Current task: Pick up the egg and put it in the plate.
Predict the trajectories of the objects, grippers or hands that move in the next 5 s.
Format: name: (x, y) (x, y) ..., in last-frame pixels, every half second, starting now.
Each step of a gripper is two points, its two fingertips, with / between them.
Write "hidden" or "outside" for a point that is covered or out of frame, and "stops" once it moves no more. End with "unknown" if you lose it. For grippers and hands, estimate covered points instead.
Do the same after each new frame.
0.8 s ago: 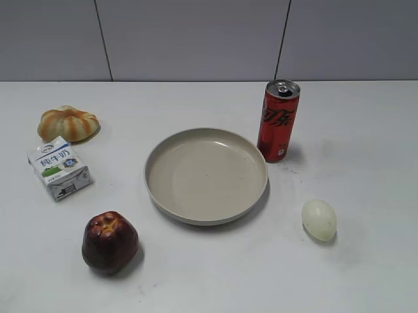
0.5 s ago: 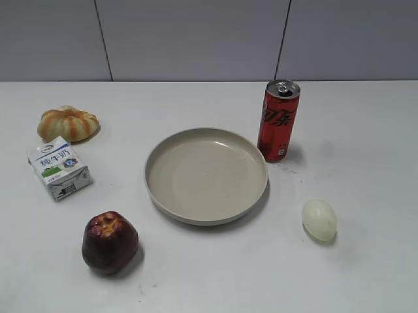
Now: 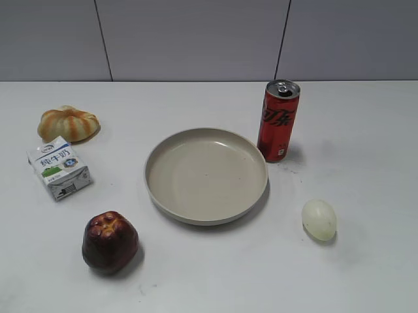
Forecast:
pale white egg: (319, 220) (319, 220) (319, 220) (319, 220) (320, 221) (303, 208) (229, 152) (212, 159) (213, 164) (217, 167) (216, 166)
robot's right gripper: outside outside (350, 174)/(391, 177) (297, 217)/(335, 213) (288, 221)/(321, 216) (289, 217)/(317, 213) (194, 154)/(219, 145) (179, 170)/(212, 156) (176, 116)/(210, 105) (272, 25)/(306, 24) (374, 30)/(414, 30)

